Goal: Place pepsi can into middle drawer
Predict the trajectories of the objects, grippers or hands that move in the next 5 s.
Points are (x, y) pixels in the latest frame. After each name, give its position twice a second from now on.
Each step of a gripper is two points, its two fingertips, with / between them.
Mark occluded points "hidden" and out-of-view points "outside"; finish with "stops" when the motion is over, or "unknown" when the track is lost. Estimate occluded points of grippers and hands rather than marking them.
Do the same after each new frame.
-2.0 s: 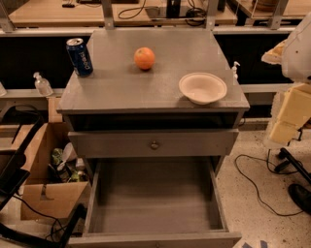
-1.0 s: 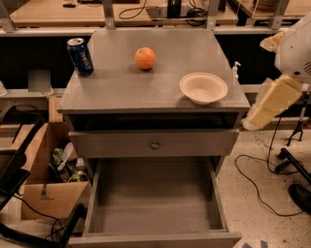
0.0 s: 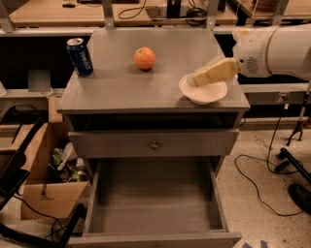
robot gripper with yellow fingers: (190, 81)/(233, 32) (179, 68)/(227, 23) (169, 54)/(221, 15) (147, 48)/(193, 13) (129, 46)/(171, 13) (114, 44)/(154, 13) (101, 51)/(138, 18) (85, 56)/(119, 24) (66, 56)/(94, 32) (57, 55)/(77, 39) (54, 60)/(71, 44)

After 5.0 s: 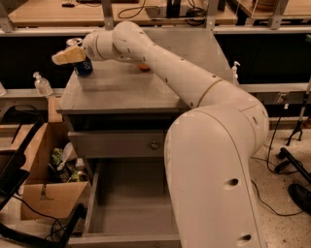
blue pepsi can: (80, 57) (79, 57) (78, 58) (77, 57) (84, 52) (95, 55) (105, 77) (106, 85) (107, 79) (108, 65) (111, 55)
robot gripper with yellow fingers: (54, 60)/(71, 44) (61, 57)/(76, 46) (63, 54)/(73, 46) (62, 53)/(73, 45) (69, 49)/(79, 39) (79, 53)/(89, 41) (90, 77)/(100, 62) (92, 88)/(103, 72) (94, 82)/(104, 66) (95, 67)/(106, 52) (98, 58)/(110, 42)

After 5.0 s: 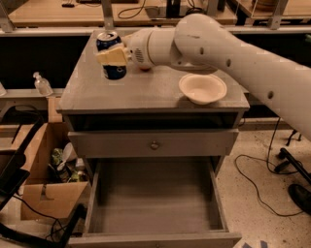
blue pepsi can: (111, 55) (123, 69) (138, 93) (144, 114) (153, 118) (152, 127) (158, 145) (159, 155) (153, 163) (143, 174) (132, 186)
robot gripper with yellow fingers: (98, 58)/(110, 42) (108, 71)/(122, 53) (122, 96)/(136, 77) (128, 119)/(142, 98) (138, 123)/(151, 101) (138, 133)/(150, 111) (147, 155)/(155, 131) (149, 167)/(156, 142) (145, 175)/(151, 151) (136, 184)/(143, 161) (125, 194)/(132, 173)

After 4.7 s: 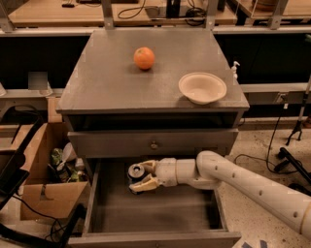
blue pepsi can: (137, 179) (129, 189) (128, 195) (128, 197) (128, 195) (129, 199) (129, 202) stops
robot gripper with yellow fingers: (130, 187)/(137, 166) (123, 197)/(129, 177) (121, 202)/(127, 183) (121, 204)/(128, 185) (121, 201)/(127, 183) (123, 207)/(131, 176) (125, 213)/(135, 170) (138, 206)/(139, 164) (151, 209)/(150, 164) (149, 216)/(155, 159) (153, 212)/(164, 151)

